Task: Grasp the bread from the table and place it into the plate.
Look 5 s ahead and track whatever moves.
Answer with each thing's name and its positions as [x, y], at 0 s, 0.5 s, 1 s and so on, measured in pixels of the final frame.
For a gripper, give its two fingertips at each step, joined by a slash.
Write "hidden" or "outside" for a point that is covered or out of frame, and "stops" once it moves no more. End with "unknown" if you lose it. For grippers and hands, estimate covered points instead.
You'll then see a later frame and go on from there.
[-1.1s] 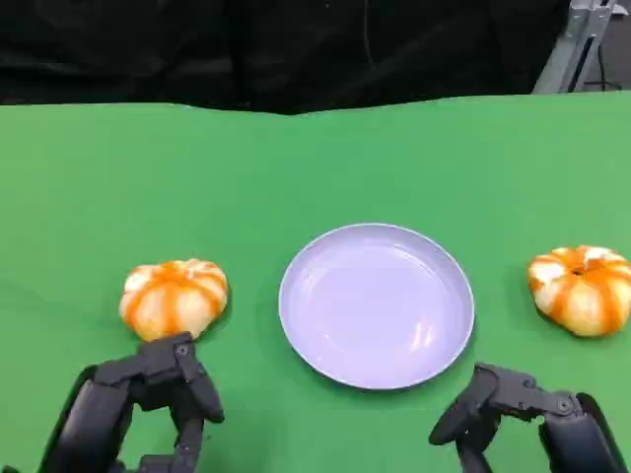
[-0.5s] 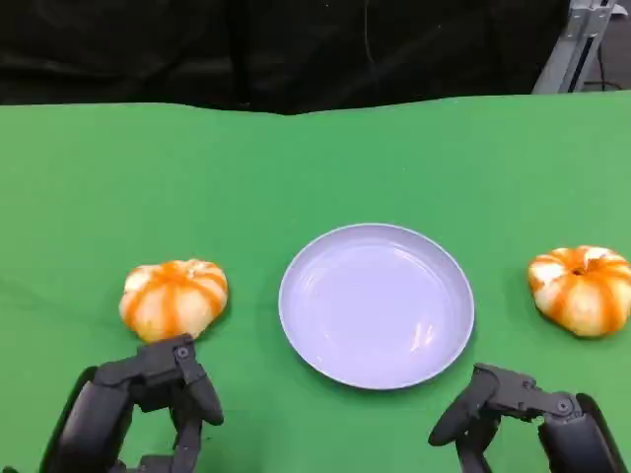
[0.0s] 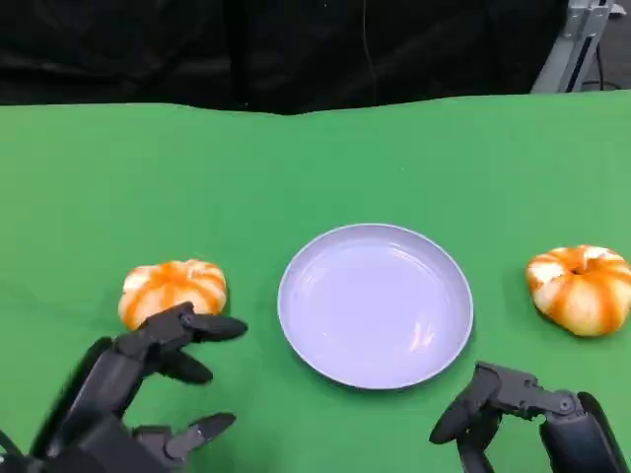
orange striped bread: [174, 302] [174, 302] [175, 301] [193, 289] [250, 240] [315, 236] [368, 266] [358, 313] [357, 318] stops
left gripper: [234, 418]/[246, 327] [185, 373]/[201, 258] [186, 346]/[197, 258] [200, 322]/[215, 263] [252, 282]/[265, 220] [314, 280]/[328, 217] [369, 302]/[387, 238] [366, 319]/[396, 236] [352, 309]/[387, 212] [313, 312]/[349, 228] [255, 345]/[290, 302]
right gripper: [462, 437]/[432, 440] [461, 436]/[430, 439] [458, 440]/[427, 443] [456, 441]/[425, 443] [456, 441]/[425, 443] [455, 442]/[424, 444] [453, 444]/[421, 446] [451, 445]/[420, 448] [454, 442]/[421, 446] stops

